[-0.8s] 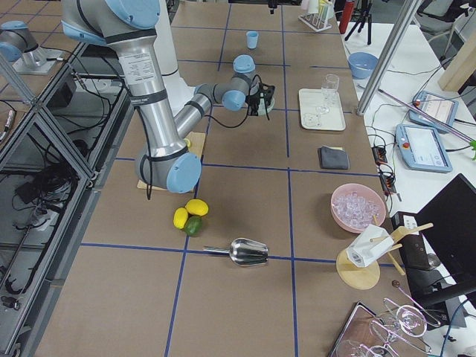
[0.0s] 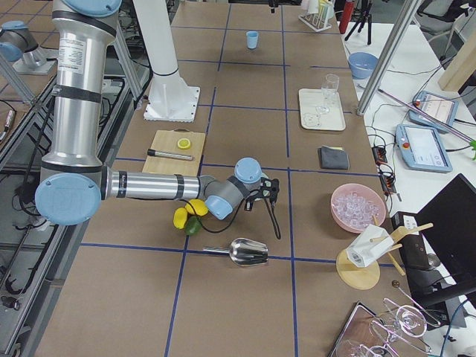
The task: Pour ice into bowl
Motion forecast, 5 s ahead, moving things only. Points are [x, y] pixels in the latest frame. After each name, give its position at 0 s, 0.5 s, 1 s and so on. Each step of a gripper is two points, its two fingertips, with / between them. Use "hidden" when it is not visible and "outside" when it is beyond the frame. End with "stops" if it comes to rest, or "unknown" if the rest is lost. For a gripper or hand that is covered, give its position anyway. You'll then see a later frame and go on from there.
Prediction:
robot's left gripper: [276, 7]/[273, 13] [276, 7]/[273, 13] [276, 7]/[273, 13] [276, 7]/[273, 13] [277, 4]/[273, 10] outside outside outside outside outside outside
robot's right gripper: [251, 199]/[251, 201] [250, 203]/[249, 204] [251, 202]/[250, 206] [259, 190]/[256, 209] [269, 207]/[269, 231] [278, 222]/[283, 248] [274, 226]/[279, 253] [272, 223]/[276, 250] [265, 221]/[269, 247] [260, 221]/[263, 247] [258, 216]/[261, 241]

